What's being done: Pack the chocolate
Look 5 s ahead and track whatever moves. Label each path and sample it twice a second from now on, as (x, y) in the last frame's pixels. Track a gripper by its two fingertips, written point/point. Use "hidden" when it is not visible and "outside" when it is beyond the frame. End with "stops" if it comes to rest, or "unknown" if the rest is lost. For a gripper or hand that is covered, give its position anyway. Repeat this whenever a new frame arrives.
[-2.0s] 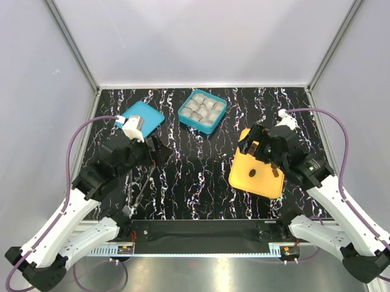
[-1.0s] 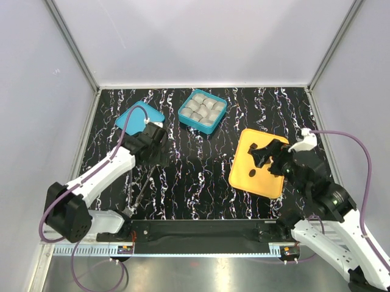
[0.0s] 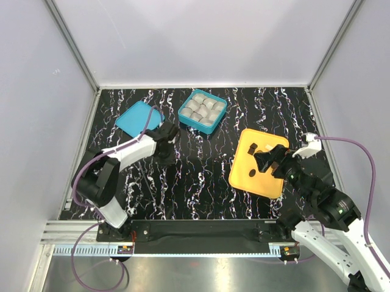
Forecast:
metal tongs: (155, 176) (171, 172) (171, 172) (171, 172) (171, 172) (171, 172) (172, 172) (166, 163) (166, 162) (197, 160) (231, 171)
robot's left gripper: (168, 166)/(168, 166) (183, 159)/(186, 160) (166, 149)/(187, 151) (154, 176)/(174, 175) (159, 176)/(179, 175) (159, 176)/(178, 175) (161, 174)/(177, 173) (159, 165)/(173, 165) (159, 161)/(172, 162) (191, 159)/(203, 164) (224, 170)/(233, 177)
robot's right gripper: (256, 154)/(275, 157) (251, 153)/(270, 156) (245, 155)/(264, 157) (245, 155)/(264, 158) (245, 155)/(264, 159) (246, 155)/(264, 159) (246, 156)/(264, 159) (246, 157)/(265, 161) (241, 160)/(260, 165) (249, 153)/(269, 157) (270, 149)/(289, 155)

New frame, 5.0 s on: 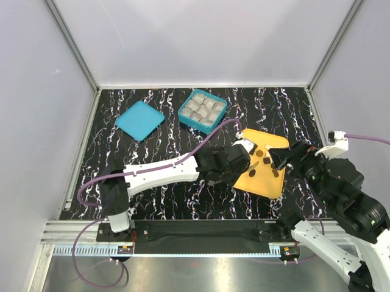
metal tongs: (234, 172) (236, 175) (238, 177) (238, 180) (238, 179) (239, 174) (236, 158) (246, 174) (246, 176) (246, 178) (243, 171)
dark oval chocolate: (252, 173) (252, 173) (252, 173) hidden hidden (261, 167) (265, 169) (265, 169) (264, 169) (264, 169) (262, 161)
robot's left gripper: (224, 170)/(234, 177) (227, 173)/(237, 180) (230, 176)/(239, 183) (231, 180)/(239, 186) (231, 182)/(237, 187) (233, 177)/(239, 182) (227, 156)/(234, 159) (238, 174)/(246, 180) (238, 177)/(247, 183) (238, 179)/(246, 185) (238, 181)/(244, 185)
robot's right gripper: (271, 149)/(290, 155) (277, 148)/(296, 155) (277, 149)/(296, 155) (278, 149)/(297, 156) stops

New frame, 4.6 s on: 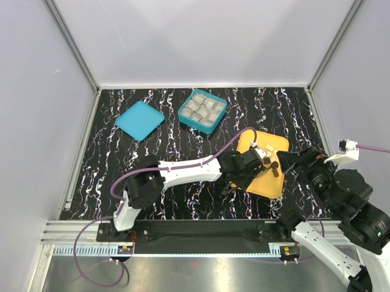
metal tongs: (246, 178) (243, 170) (240, 162) (200, 106) (191, 98) (192, 103) (192, 107) (192, 107) (212, 117) (232, 136) (238, 154)
dark oval chocolate: (264, 169) (262, 159) (260, 150) hidden hidden hidden hidden (202, 100) stops
robot's left gripper: (238, 179)/(246, 185) (238, 181)/(244, 185) (232, 163)/(239, 167) (189, 103)/(196, 104) (184, 103)/(190, 105) (186, 105)/(192, 106) (186, 108)/(192, 110) (185, 109)/(193, 111) (200, 106)/(208, 109) (232, 146)/(239, 151) (234, 160)/(241, 166)
robot's right gripper: (279, 151)/(298, 158) (279, 151)/(298, 158) (279, 152)/(298, 158) (270, 152)/(289, 158) (262, 148)/(281, 154) (260, 148)/(280, 153) (260, 147)/(280, 153) (261, 147)/(281, 152) (266, 149)/(287, 156) (274, 154)/(294, 161) (276, 155)/(296, 162)

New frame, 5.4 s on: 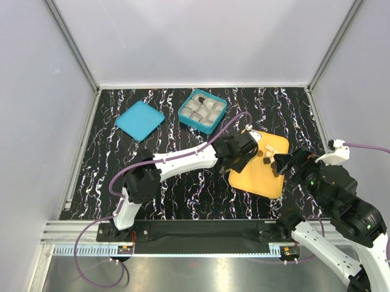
metal tongs: (239, 160) (238, 162) (238, 162) (232, 151) (225, 133) (239, 143) (238, 152) (236, 156) (235, 155) (229, 143) (215, 118)
robot's left gripper: (232, 161)/(240, 167) (231, 162)/(239, 168) (232, 164)/(237, 168) (231, 158)/(237, 162) (214, 128)/(220, 131) (232, 146)/(240, 153) (230, 152)/(237, 160) (230, 155)/(236, 161) (229, 157)/(234, 162) (229, 152)/(233, 156) (201, 111)/(206, 113)

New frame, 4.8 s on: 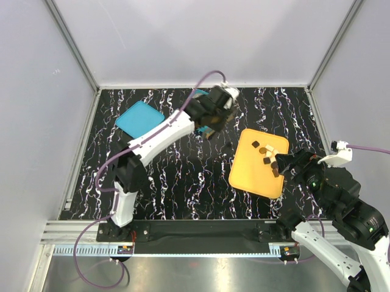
metal tongs: (220, 122) (203, 110) (199, 110) (200, 112) (200, 102) (234, 130) (241, 147) (242, 153) stops
robot's left gripper: (216, 124)/(222, 127) (194, 106)/(199, 107) (195, 113)/(200, 115) (194, 112)/(201, 115) (194, 104)/(202, 107) (224, 126)/(232, 132) (234, 148)/(242, 155) (234, 151)/(242, 157) stops

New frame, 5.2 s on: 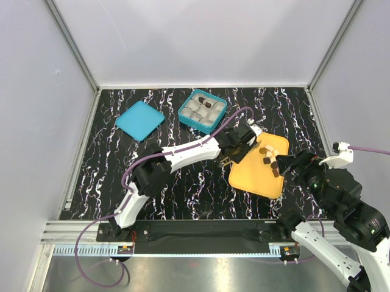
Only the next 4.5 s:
metal tongs: (240, 153) (238, 151) (227, 132) (212, 114) (209, 114) (208, 114) (209, 114) (220, 121) (244, 156) (246, 166)
dark square chocolate: (255, 144) (252, 142) (249, 137) hidden hidden hidden (219, 108) hidden (219, 108) (219, 108)
robot's left gripper: (234, 154)/(239, 158) (234, 150)/(239, 155) (225, 135)/(230, 138) (201, 108)/(207, 110) (203, 111)/(209, 114) (204, 111)/(210, 114) (204, 111)/(211, 114) (223, 117)/(230, 122) (238, 154)/(244, 162) (240, 165)/(246, 173)
robot's right gripper: (278, 156)/(298, 163) (279, 156)/(298, 164) (279, 156)/(298, 164) (275, 154)/(294, 162) (273, 153)/(293, 160) (273, 153)/(293, 160) (273, 153)/(293, 160) (277, 153)/(297, 161) (286, 153)/(305, 161) (286, 153)/(306, 161)

